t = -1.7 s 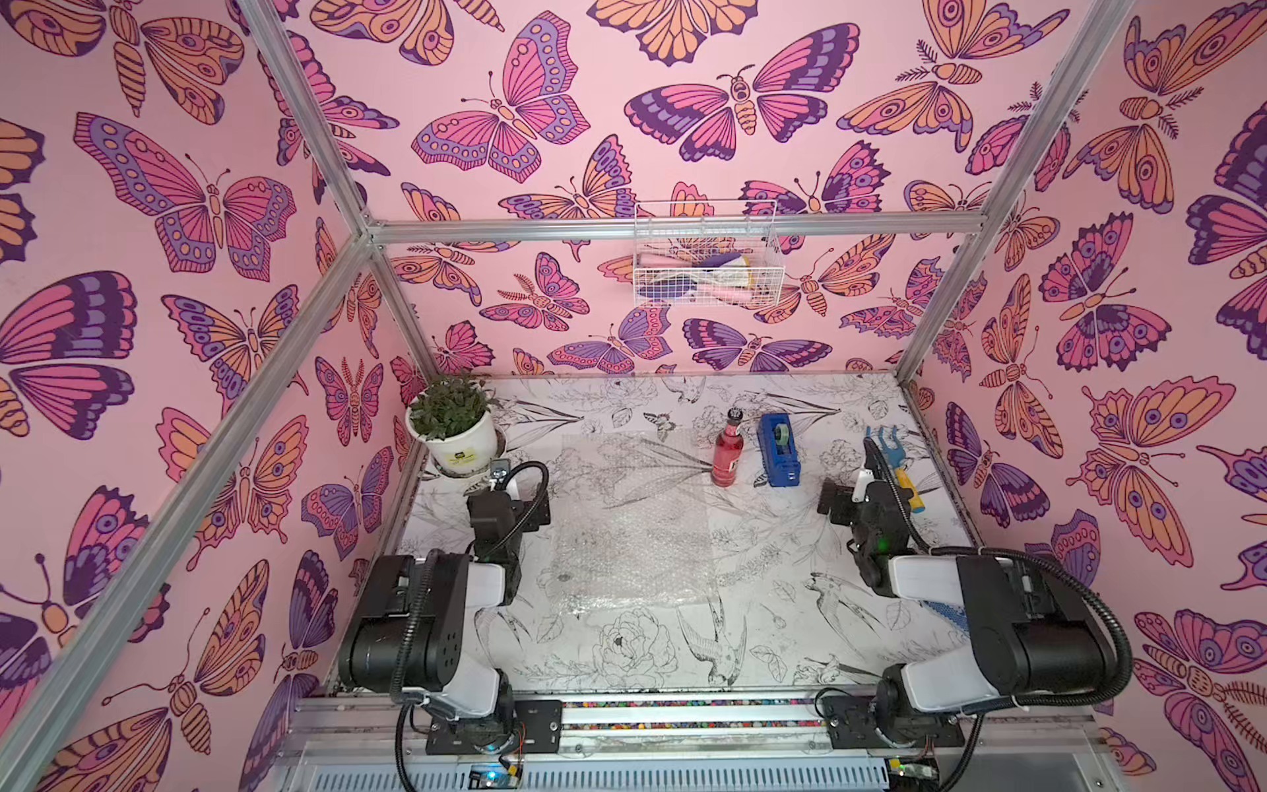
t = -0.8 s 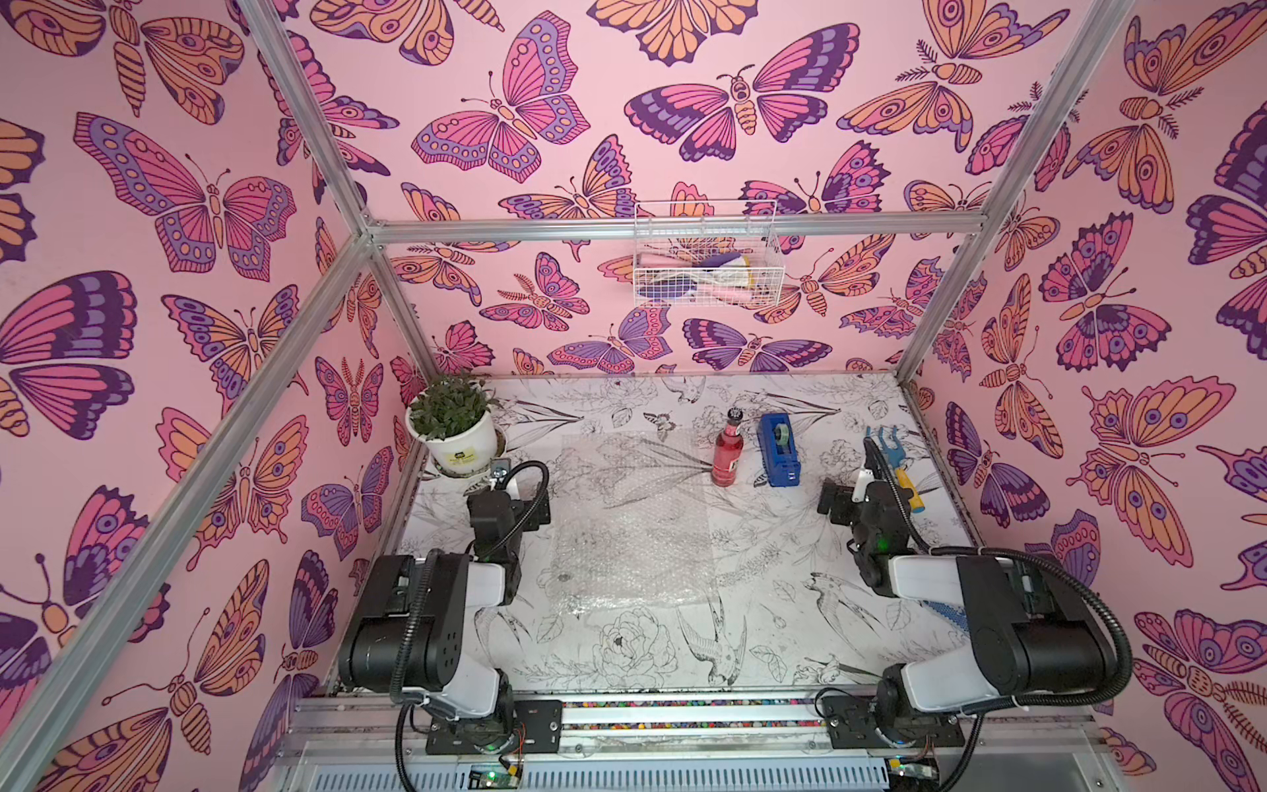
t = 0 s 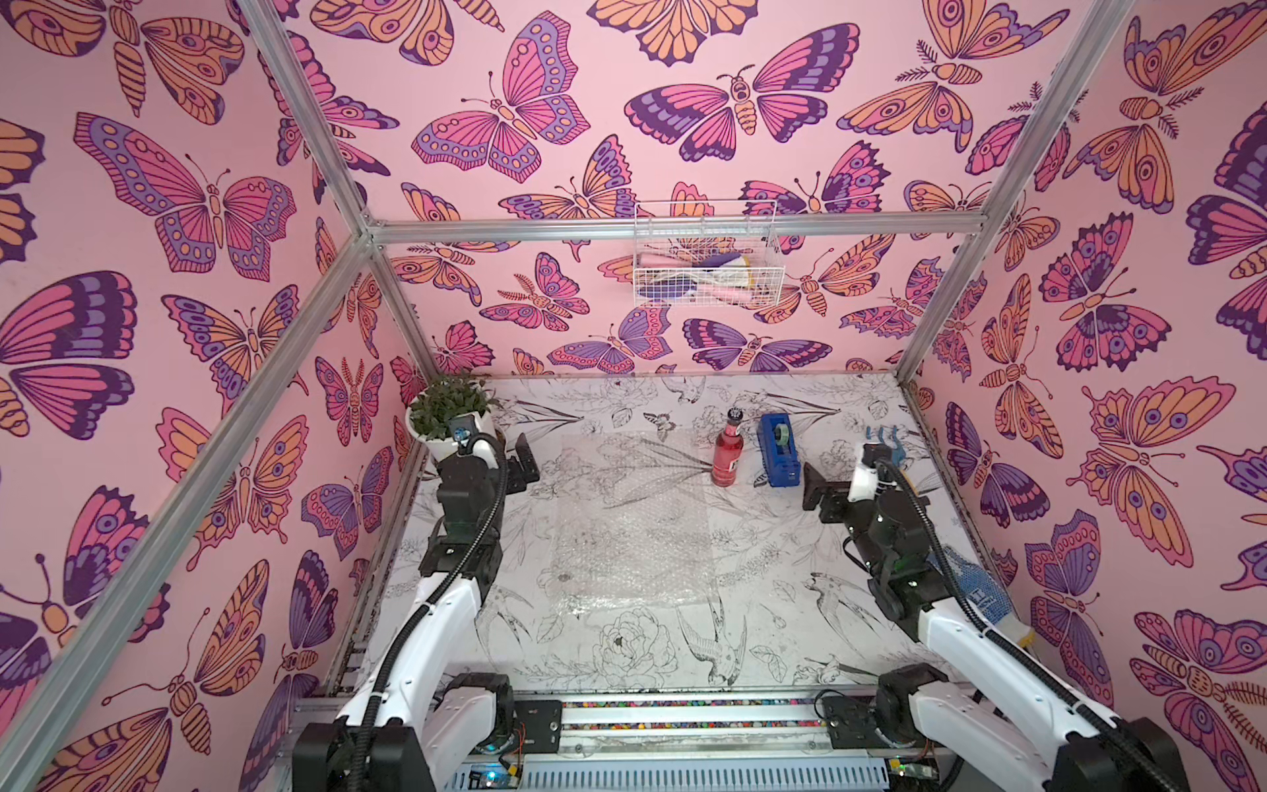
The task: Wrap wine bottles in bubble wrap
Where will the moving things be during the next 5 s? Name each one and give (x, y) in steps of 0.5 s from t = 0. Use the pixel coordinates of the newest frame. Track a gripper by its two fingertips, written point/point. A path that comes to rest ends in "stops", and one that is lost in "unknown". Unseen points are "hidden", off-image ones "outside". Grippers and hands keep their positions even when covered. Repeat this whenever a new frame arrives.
red wine bottle: (729, 449) (729, 449) (729, 449) (728, 455) (726, 468) (721, 501) (705, 543) (694, 550) (684, 556) stops
clear bubble wrap sheet: (633, 525) (633, 525) (633, 525) (633, 525) (639, 522) (660, 509) stops
robot's left gripper: (466, 448)/(521, 436) (497, 491)/(543, 470) (499, 499)/(544, 478) (500, 513)/(544, 489) (544, 549)/(554, 542) (586, 528)/(587, 527) (570, 534)/(597, 515) (550, 544)/(586, 520) (541, 548)/(580, 522) (530, 521)/(572, 498) (528, 507)/(574, 491)
robot's right gripper: (807, 465)/(859, 464) (735, 481)/(777, 466) (710, 450)/(749, 436) (715, 443)/(735, 436) (710, 460)/(730, 446) (706, 519)/(716, 493) (698, 568)/(695, 537) (683, 572)/(676, 543) (676, 575)/(671, 547) (670, 576)/(668, 547) (670, 569)/(673, 521)

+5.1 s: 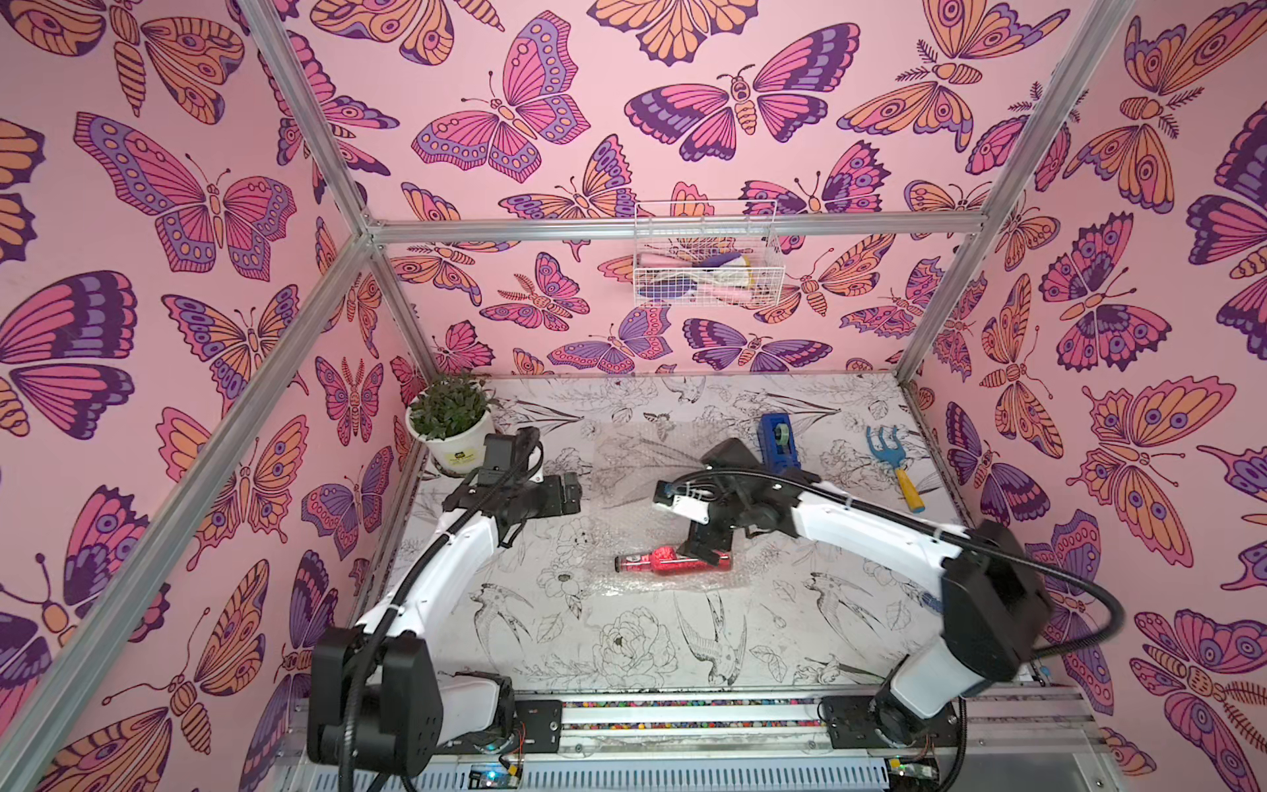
robot's left gripper: (531, 495)/(579, 489) (616, 499)/(648, 544) (659, 545)/(669, 599) (665, 540)/(668, 589) (665, 544)/(667, 573) (662, 544)/(664, 572) (661, 547)/(665, 570) (660, 549)/(662, 571) (654, 539)/(659, 573) (637, 484)/(656, 528) (592, 492)/(618, 542)
robot's right gripper: (678, 551)/(688, 502) (767, 496)/(814, 483) (778, 492)/(826, 484) (777, 492)/(825, 482) (760, 509)/(802, 484) (730, 584)/(742, 529) (717, 599)/(716, 545) (698, 576)/(695, 528) (699, 569)/(695, 542) stops

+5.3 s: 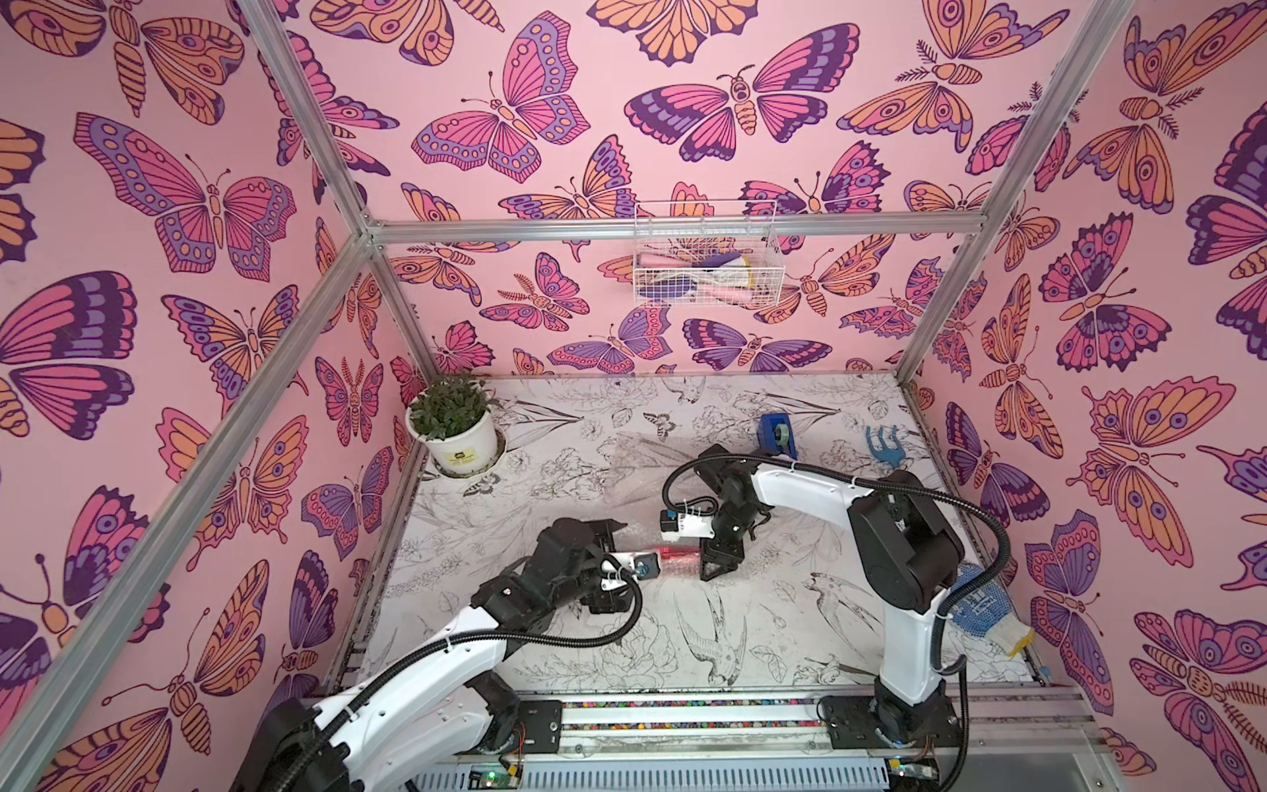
clear bubble wrap sheet: (661, 527) (661, 531) (660, 536) (660, 541) (656, 548) (650, 558) stops
robot's left gripper: (622, 523)/(634, 579) (663, 542)/(659, 593) (681, 535)/(678, 572) (677, 540)/(674, 568) (660, 551)/(661, 580) (660, 563)/(662, 587) (657, 565)/(661, 582) stops
robot's right gripper: (703, 578)/(703, 557) (705, 579)/(706, 560) (707, 577)/(709, 559) (708, 568)/(717, 535) (736, 557)/(755, 512) (717, 604)/(715, 549) (706, 588)/(703, 536) (705, 582)/(701, 530) (690, 586)/(684, 532) (678, 591)/(669, 539) (677, 581)/(669, 533)

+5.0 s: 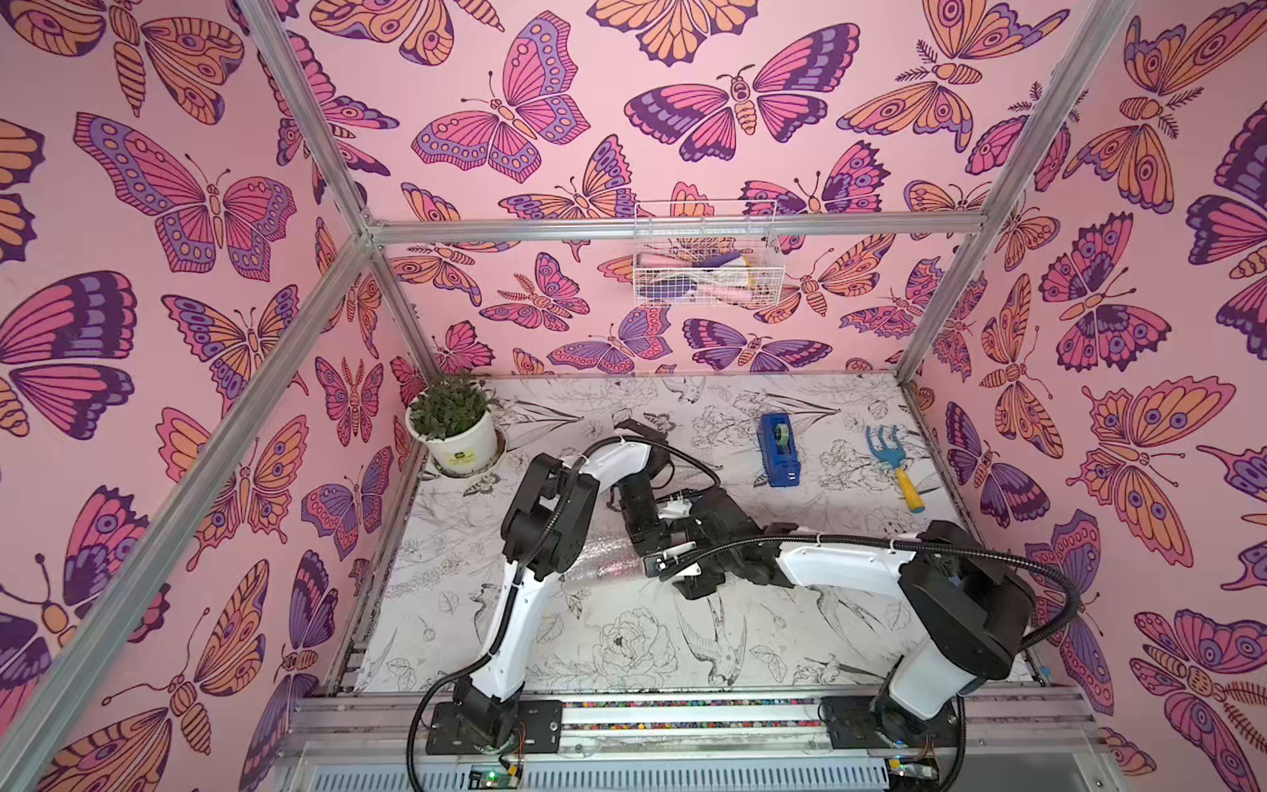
robot's left gripper: (654, 559)/(661, 573) (655, 558)/(661, 573) (656, 557)/(662, 572) (659, 551)/(663, 569) (659, 551)/(663, 569) (658, 547)/(663, 566) (634, 456)/(647, 496) (632, 536)/(635, 590) (664, 518)/(663, 562) (665, 530)/(663, 558) (653, 543)/(656, 565)
robot's right gripper: (677, 581)/(669, 533) (684, 579)/(679, 529) (682, 579)/(676, 530) (710, 581)/(708, 533) (715, 583)/(715, 537) (706, 571)/(705, 539) (705, 568)/(703, 540) (709, 569)/(707, 544) (721, 576)/(721, 554) (724, 561)/(734, 518) (722, 584)/(723, 531)

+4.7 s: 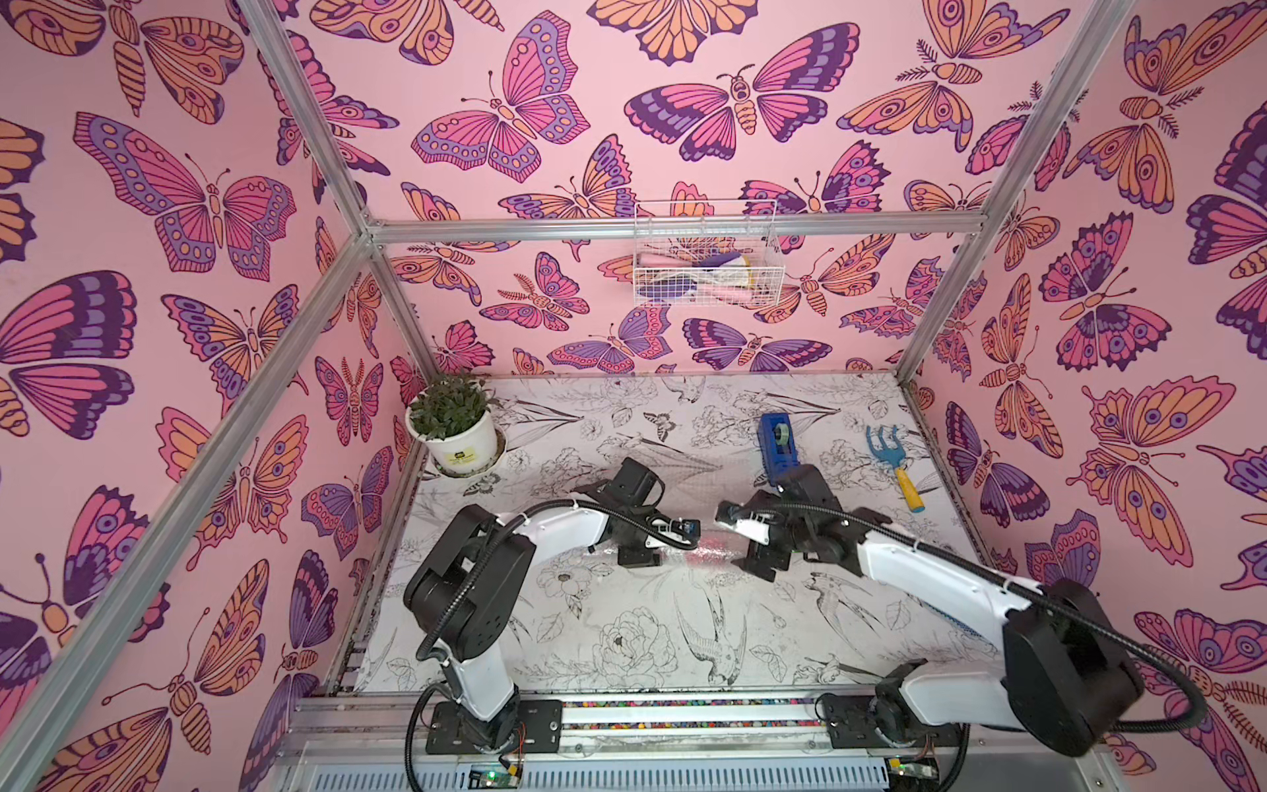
robot's left gripper: (659, 534)/(659, 562) (653, 548)/(657, 567) (653, 547)/(657, 563) (636, 501)/(647, 534) (627, 518)/(636, 569) (675, 514)/(673, 556) (673, 516)/(672, 544) (647, 539)/(649, 563) (648, 548)/(652, 565) (648, 537)/(653, 561) (617, 482)/(634, 528)
robot's right gripper: (733, 562)/(744, 512) (706, 573)/(706, 522) (699, 565)/(693, 527) (704, 564)/(698, 537) (714, 565)/(710, 542) (716, 560)/(714, 539) (716, 549)/(720, 508) (719, 585)/(720, 532) (691, 559)/(690, 512) (691, 557)/(688, 529) (699, 556)/(696, 530)

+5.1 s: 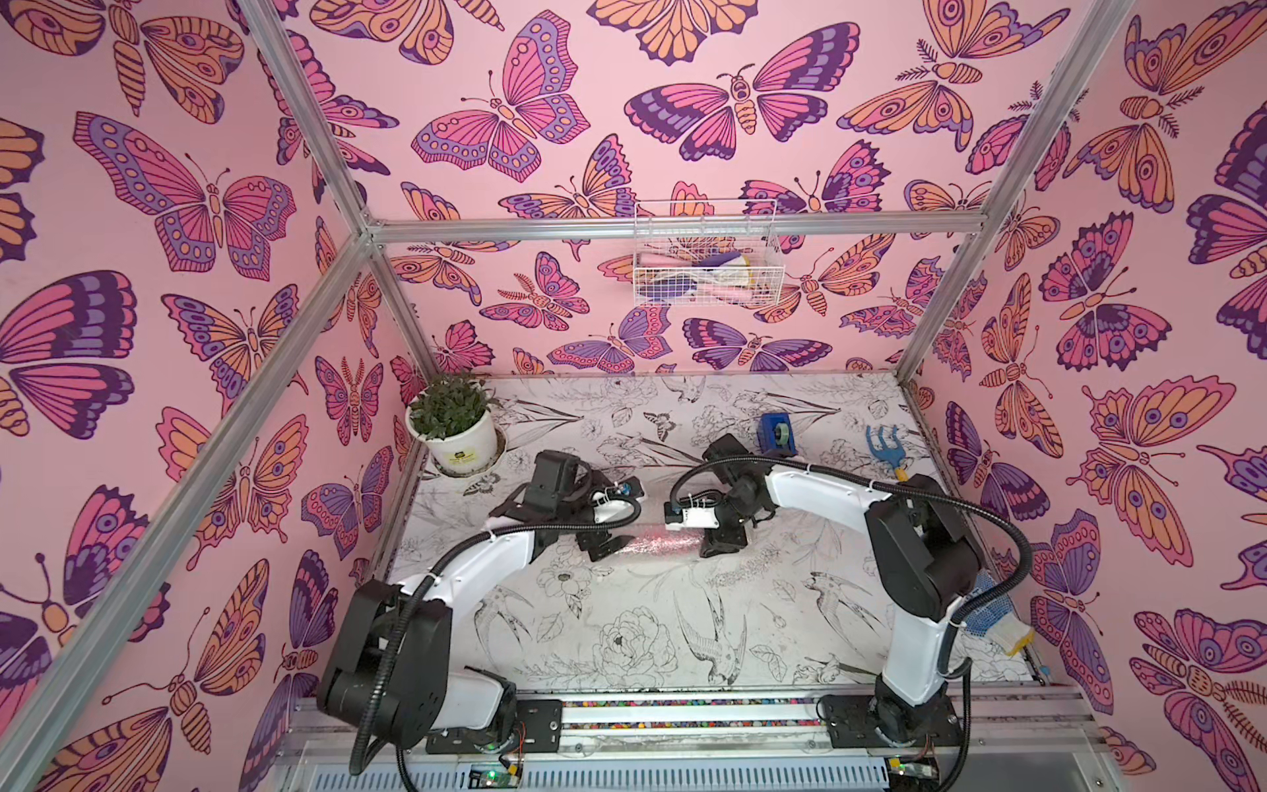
robot's left gripper: (615, 489)/(632, 537) (665, 518)/(666, 569) (675, 522)/(674, 550) (646, 526)/(648, 553) (644, 538)/(647, 556) (641, 540)/(647, 562) (608, 484)/(626, 522) (611, 504)/(626, 556) (657, 516)/(658, 565) (668, 519)/(668, 547) (650, 525)/(653, 551)
robot's right gripper: (703, 555)/(699, 531) (711, 561)/(710, 544) (708, 556)/(710, 526) (715, 565)/(720, 514) (691, 560)/(687, 511) (685, 550)/(679, 513) (689, 550)/(683, 522) (694, 552)/(691, 530) (703, 560)/(703, 544) (706, 545)/(714, 511) (715, 563)/(723, 513)

